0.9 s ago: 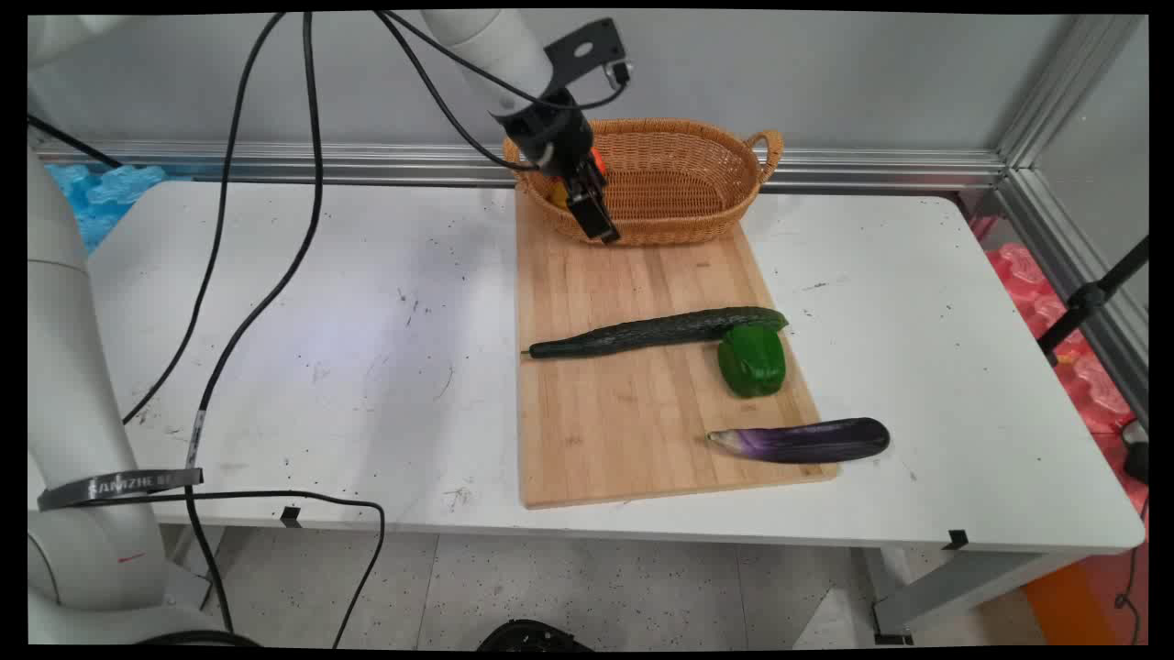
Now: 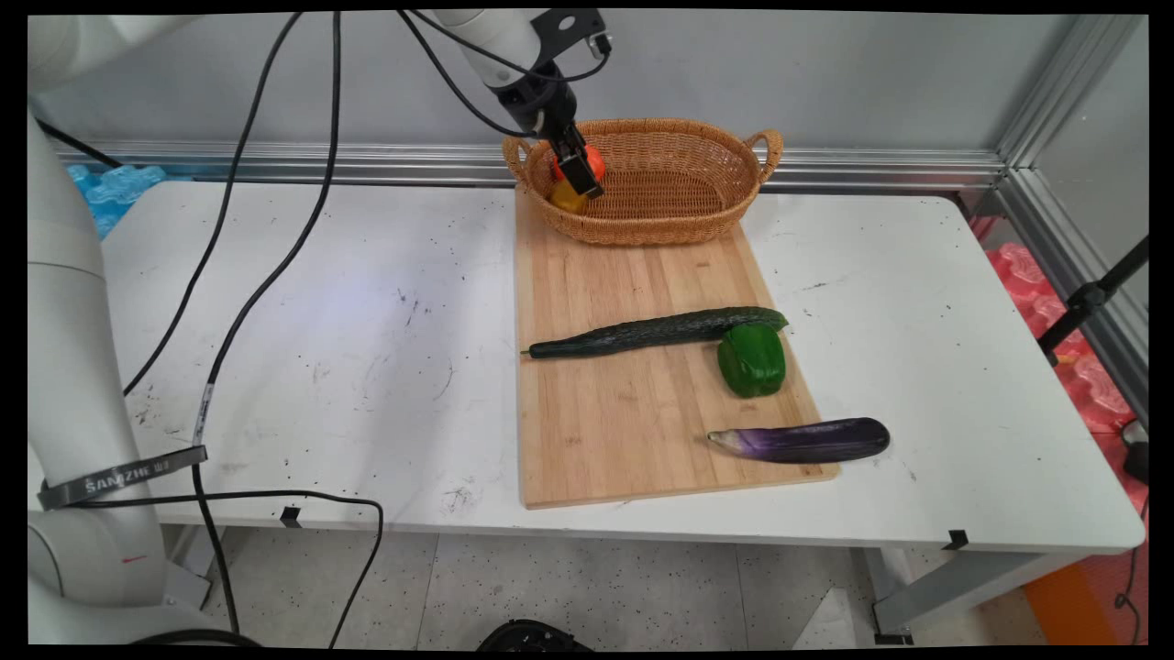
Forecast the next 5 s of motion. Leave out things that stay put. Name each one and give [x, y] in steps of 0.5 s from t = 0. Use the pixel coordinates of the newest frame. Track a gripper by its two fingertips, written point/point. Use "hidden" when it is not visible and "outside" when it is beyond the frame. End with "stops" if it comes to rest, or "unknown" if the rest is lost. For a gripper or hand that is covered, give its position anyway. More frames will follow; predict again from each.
yellow potato: [570, 193] [570, 193] [570, 193] [571, 193] [577, 193] [585, 193] [616, 177] [651, 178] [650, 229] [636, 287] [632, 334]
black robot gripper: [593, 194]/[576, 169] [591, 201]/[573, 174] [590, 207]/[571, 179] [589, 212]/[569, 183] [596, 210]/[577, 184] [603, 206]/[587, 184] [633, 190]/[616, 168] [671, 192]/[653, 168] [669, 247]/[652, 220] [647, 306]/[640, 275] [634, 359]/[632, 324]

